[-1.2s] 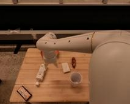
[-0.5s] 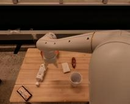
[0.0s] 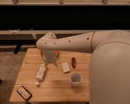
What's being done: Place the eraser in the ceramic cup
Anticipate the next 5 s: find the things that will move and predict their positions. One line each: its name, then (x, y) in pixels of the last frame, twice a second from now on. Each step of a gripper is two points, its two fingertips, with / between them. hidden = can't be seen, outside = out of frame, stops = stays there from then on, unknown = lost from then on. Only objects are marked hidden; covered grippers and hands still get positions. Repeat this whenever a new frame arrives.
black eraser with orange label: (24, 93) (24, 93) (24, 93) (24, 93) (24, 93) (24, 93) (24, 93) (25, 93) (27, 92) (31, 87) (45, 78)
robot's right gripper: (46, 69)/(59, 67) (46, 69)/(59, 67) (37, 72)/(50, 69) (22, 83)/(35, 76) (14, 93)/(27, 84) (13, 98)/(25, 87) (16, 99)/(27, 88) (20, 96)/(25, 90) (22, 92)/(23, 91) (28, 84)/(29, 83) (42, 73)/(43, 72)

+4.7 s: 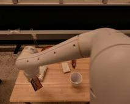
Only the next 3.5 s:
black eraser with orange label: (36, 83) (50, 74) (64, 69) (69, 71) (74, 72) (75, 76) (76, 79) (75, 79)
robot's right gripper: (33, 80)/(34, 79) (49, 69)/(50, 69) (64, 64)/(65, 64) (69, 64)/(71, 64) (70, 66)/(81, 67) (72, 67)/(84, 69) (71, 67)/(84, 69) (61, 66)/(74, 65)

